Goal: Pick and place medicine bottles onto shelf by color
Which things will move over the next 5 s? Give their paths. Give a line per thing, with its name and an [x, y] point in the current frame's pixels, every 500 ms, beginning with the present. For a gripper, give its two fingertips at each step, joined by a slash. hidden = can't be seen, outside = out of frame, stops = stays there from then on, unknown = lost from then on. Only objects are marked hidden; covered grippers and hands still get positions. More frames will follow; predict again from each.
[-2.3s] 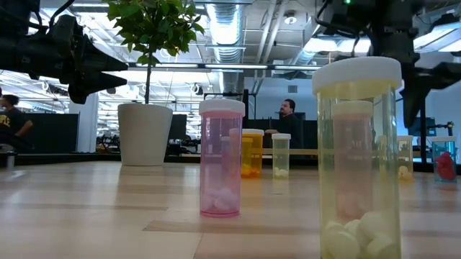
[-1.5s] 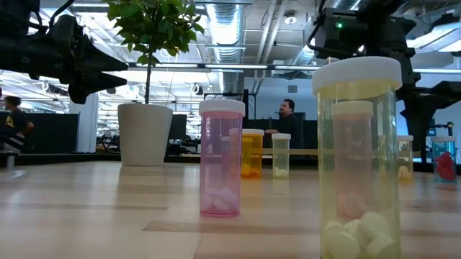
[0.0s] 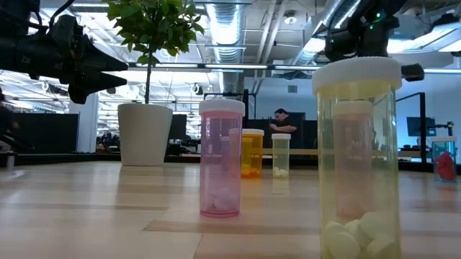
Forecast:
robot's right gripper: [367, 126]/[382, 125] [362, 139]/[372, 139] [363, 139]/[372, 141] [362, 139]/[371, 141] [358, 138]/[366, 140] [354, 138]/[364, 140] [350, 137]/[364, 140] [352, 137]/[366, 140] [360, 139]/[373, 140] [357, 138]/[366, 140] [352, 144]/[361, 146]

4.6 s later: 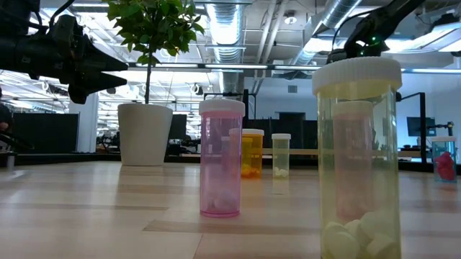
robot's left gripper: [126, 82]/[127, 70] [126, 82]/[127, 70] [126, 82]/[127, 70] [126, 82]/[127, 70] [126, 82]/[127, 70] [126, 82]/[127, 70] [126, 82]/[127, 70] [126, 82]/[127, 70] [126, 82]/[127, 70] [126, 82]/[127, 70] [125, 70]/[118, 53]
robot's right gripper: [357, 139]/[366, 140] [352, 144]/[361, 146] [351, 142]/[360, 144] [349, 126]/[361, 128] [354, 84]/[368, 91] [353, 66]/[363, 78] [356, 71]/[362, 88] [361, 79]/[365, 95] [363, 88]/[369, 104] stops

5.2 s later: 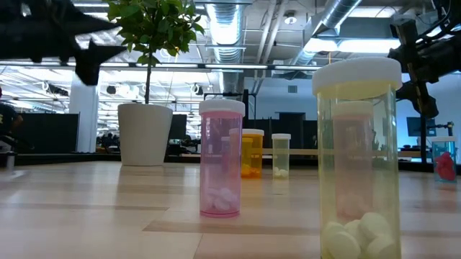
robot's left gripper: [127, 41]/[119, 22] [136, 15]/outside [187, 27]/[187, 8] [239, 69]/[249, 57] [233, 93]/[251, 85] [235, 124]/[254, 118] [239, 134]/[258, 130] [243, 131]/[261, 128] [241, 137]/[258, 135] [241, 145]/[259, 144] [241, 146]/[255, 146]

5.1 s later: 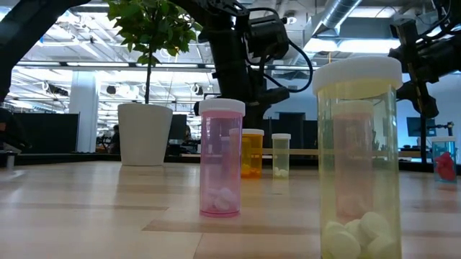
blue bottle with white pills: [246, 155] [246, 152] [254, 137] [263, 120] [272, 106] [279, 104] [301, 124] [297, 140] [294, 156] stops
robot's left gripper: [241, 146]/[254, 146] [244, 146]/[253, 146] [265, 104]/[273, 103] [279, 92]/[284, 91] [272, 97]/[276, 97] [283, 92]/[287, 91] [303, 114]/[307, 114] [300, 144]/[305, 144] [296, 145]/[303, 146] [296, 113]/[307, 113] [236, 116]/[249, 115]

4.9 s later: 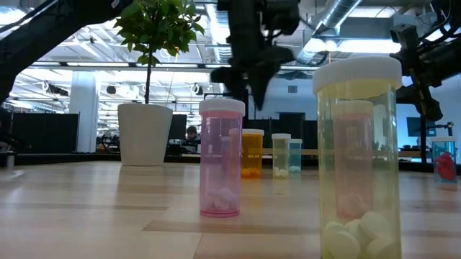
blue bottle with red pills: [227, 154] [227, 154] [227, 154] [227, 154] [227, 154] [227, 154] [227, 154] [228, 153] [242, 145] [260, 144] [265, 152]
robot's left gripper: [242, 113]/[255, 111] [228, 119]/[241, 118] [218, 95]/[231, 96] [205, 99]/[219, 97] [218, 131]/[232, 129] [224, 144]/[238, 143] [225, 158]/[239, 158] [231, 156]/[240, 156] [247, 146]/[253, 146] [269, 141]/[275, 141] [267, 154]/[273, 154]
robot's right gripper: [365, 94]/[372, 110] [366, 95]/[372, 111] [366, 96]/[373, 112] [366, 97]/[373, 112] [367, 97]/[373, 112] [367, 97]/[373, 113] [368, 100]/[374, 115] [368, 101]/[375, 116] stops

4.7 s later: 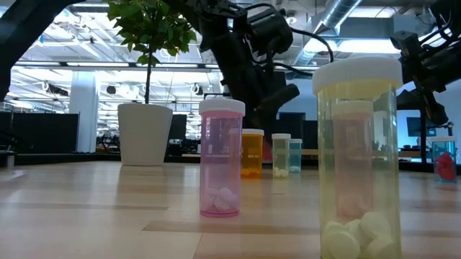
blue bottle with red pills: [266, 147] [265, 156] [264, 156] [264, 156] [264, 156] [264, 156] [264, 156] [264, 156] [264, 156] [264, 156] hidden
robot's left gripper: [269, 146]/[275, 147] [266, 152]/[273, 153] [265, 152]/[272, 153] [261, 151]/[274, 152] [260, 115]/[277, 112] [238, 116]/[252, 113] [251, 111]/[269, 106] [243, 116]/[271, 114] [233, 150]/[261, 153] [237, 149]/[254, 152] [251, 148]/[268, 150]

